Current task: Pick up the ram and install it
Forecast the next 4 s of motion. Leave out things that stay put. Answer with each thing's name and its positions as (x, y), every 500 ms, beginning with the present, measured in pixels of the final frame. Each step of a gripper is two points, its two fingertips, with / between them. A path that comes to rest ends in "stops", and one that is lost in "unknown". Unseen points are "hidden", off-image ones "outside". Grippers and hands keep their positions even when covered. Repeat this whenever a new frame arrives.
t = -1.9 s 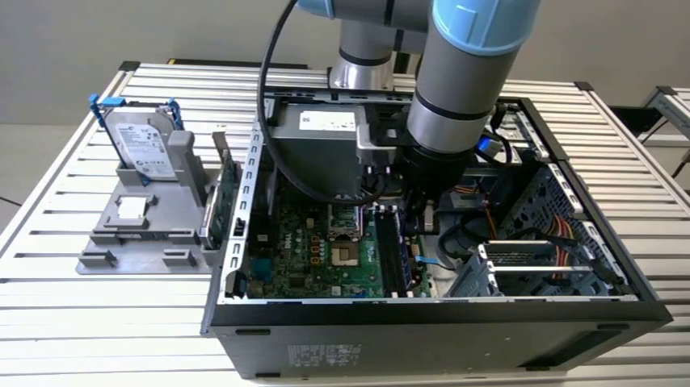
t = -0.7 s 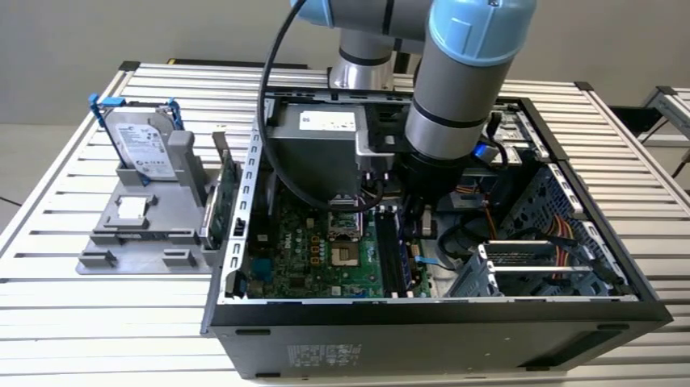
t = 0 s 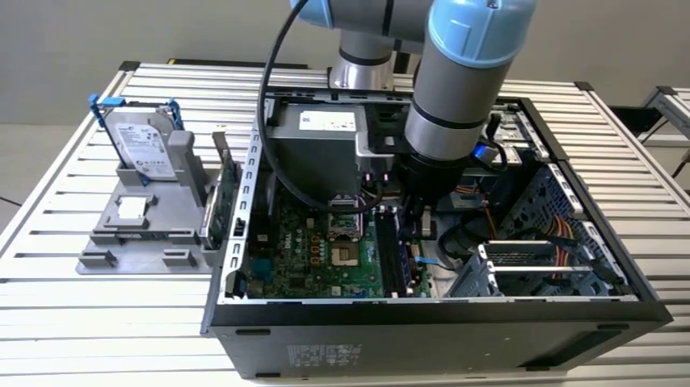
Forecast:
gripper: (406, 238)/(406, 238) (407, 233)/(407, 233) (409, 228)/(409, 228) (410, 225)/(410, 225) (411, 222)/(411, 222) (412, 219)/(412, 219) (413, 216)/(413, 216) stops

